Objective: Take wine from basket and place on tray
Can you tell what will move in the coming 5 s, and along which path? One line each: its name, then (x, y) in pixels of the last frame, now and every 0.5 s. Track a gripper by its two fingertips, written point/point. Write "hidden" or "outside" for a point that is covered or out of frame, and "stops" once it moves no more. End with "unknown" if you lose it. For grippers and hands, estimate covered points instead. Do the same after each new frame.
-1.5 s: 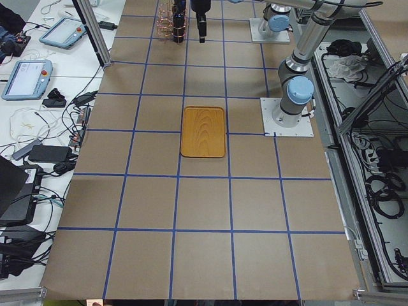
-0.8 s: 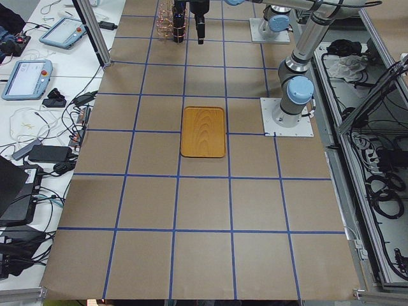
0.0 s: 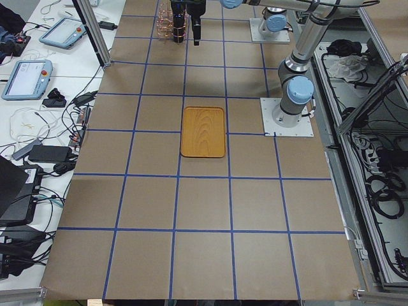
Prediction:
dark wine bottle: (179, 16) (179, 16) (179, 16) (179, 16) hidden hidden hidden hidden (204, 25) (203, 42) (203, 60)

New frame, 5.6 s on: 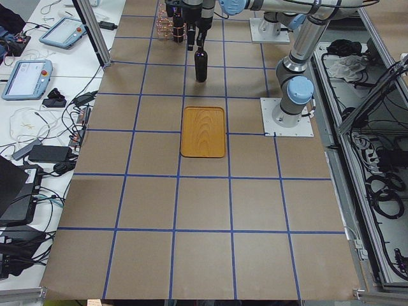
dark wine bottle: (201, 63) (201, 63) (201, 64) (201, 64) (201, 64) (200, 67) (197, 71) (201, 96) (205, 114) (206, 119) (207, 120)
left gripper: (190, 50)/(190, 46) (190, 49)/(190, 45) (189, 48)/(189, 44) (194, 48)/(194, 43) (200, 47)/(200, 43) (200, 50)/(200, 46) (198, 52)/(198, 49) (201, 78)/(201, 75) (204, 97)/(204, 94) (206, 104)/(206, 101) (202, 97)/(202, 92)

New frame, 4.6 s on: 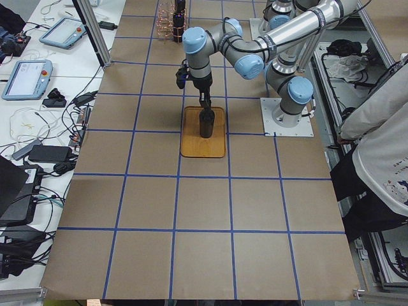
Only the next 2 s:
left gripper: (207, 106)/(207, 102) (200, 94)/(200, 89) (197, 74)/(197, 69) (196, 53)/(196, 48) (196, 51)/(196, 47)

